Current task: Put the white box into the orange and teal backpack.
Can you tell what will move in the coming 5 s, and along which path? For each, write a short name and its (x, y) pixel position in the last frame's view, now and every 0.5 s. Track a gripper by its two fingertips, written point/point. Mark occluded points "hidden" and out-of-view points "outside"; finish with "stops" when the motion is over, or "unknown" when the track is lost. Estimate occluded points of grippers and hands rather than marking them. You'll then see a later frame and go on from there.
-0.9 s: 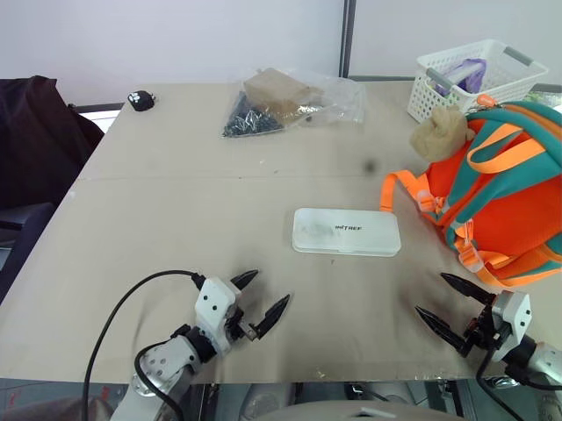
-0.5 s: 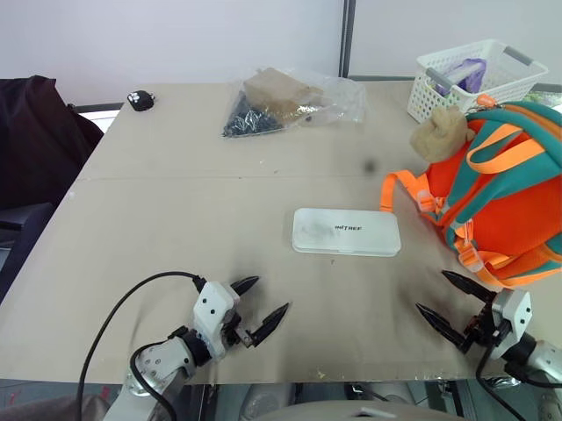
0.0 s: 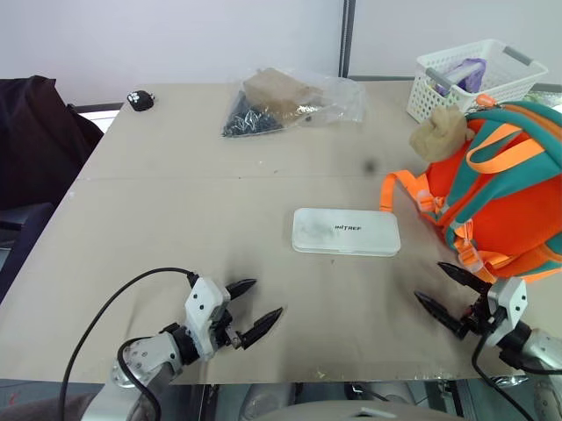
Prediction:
white flat box: (346, 232) (344, 231) (340, 230) (344, 230) (360, 232) (346, 219) (331, 207) (309, 166) (284, 118) (319, 131) (298, 141)
orange and teal backpack: (501, 190) (496, 187) (492, 185) (498, 189) (499, 190) (494, 186) (489, 182) (485, 181) (479, 180) (443, 193) (441, 198)
tan plush zipper charm: (439, 135) (432, 134) (427, 133) (436, 134) (436, 135) (430, 133) (425, 132) (411, 136) (391, 141) (343, 173) (343, 185)
left gripper: (256, 281)/(283, 308) (285, 252)/(294, 267) (310, 228)/(305, 233) (319, 223)/(313, 231) (323, 231)/(318, 236) (305, 222)/(300, 230) (286, 214)/(283, 225) (266, 178)/(264, 191) (247, 135)/(244, 151) (272, 146)/(267, 158) (243, 156)/(240, 167)
right gripper: (414, 291)/(437, 262) (406, 261)/(419, 247) (396, 235)/(400, 232) (390, 227)/(394, 225) (407, 222)/(413, 218) (419, 222)/(445, 219) (430, 223)/(478, 220) (421, 190)/(451, 195) (412, 153)/(420, 168) (418, 192)/(425, 201) (429, 203)/(435, 212)

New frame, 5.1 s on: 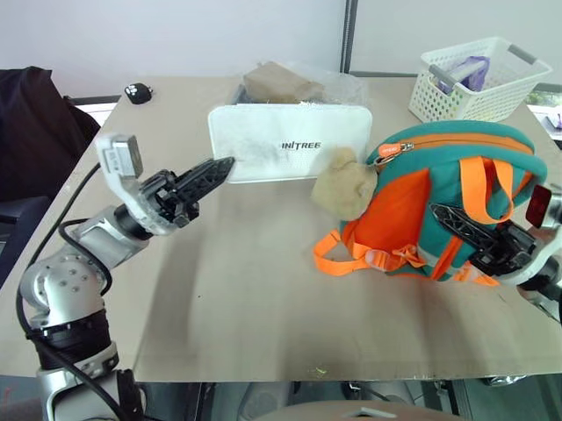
white flat box: (291, 143) (293, 160) (320, 180) (346, 168) (378, 167) hidden hidden hidden hidden hidden hidden
orange and teal backpack: (442, 199) (443, 201) (452, 198) (458, 195) (468, 197) (469, 198) (464, 196) (461, 201) (459, 196) (456, 195) (452, 196)
tan plush zipper charm: (344, 186) (379, 225) (376, 210) (384, 205) (404, 192) (401, 192) (385, 185) (373, 202) (370, 189) (366, 187) (353, 178)
left gripper: (234, 158)/(232, 168) (228, 175)/(224, 182) (264, 203)/(256, 189) (293, 182)/(284, 162) (325, 177)/(317, 159) (348, 181)/(342, 161) (383, 182)/(379, 160) (395, 183)/(392, 165) (341, 194)/(329, 161) (370, 203)/(357, 175) (351, 186)/(342, 175)
right gripper: (430, 204)/(436, 213) (433, 206)/(439, 215) (435, 204)/(441, 213) (426, 196)/(432, 207) (431, 194)/(437, 205) (428, 196)/(435, 206) (417, 198)/(425, 208) (413, 205)/(421, 214) (413, 199)/(421, 209) (410, 199)/(419, 209) (408, 201)/(417, 210)

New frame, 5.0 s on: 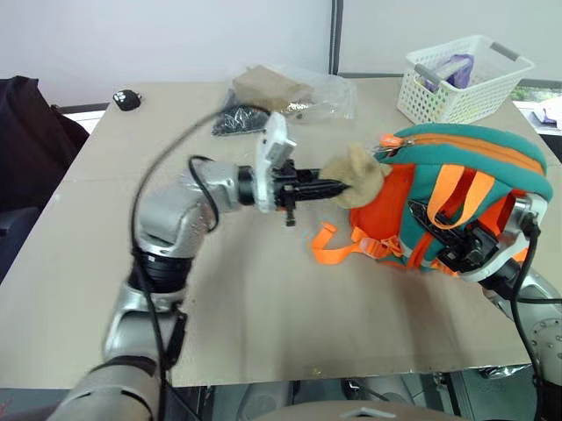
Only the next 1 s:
orange and teal backpack: (452, 196) (444, 185) (444, 195)
tan plush zipper charm: (353, 178) (326, 220) (323, 219)
left gripper: (351, 186)/(342, 175) (326, 229)/(321, 215) (322, 230)/(317, 213)
right gripper: (408, 201)/(417, 210) (414, 172)/(421, 184) (400, 202)/(409, 211)

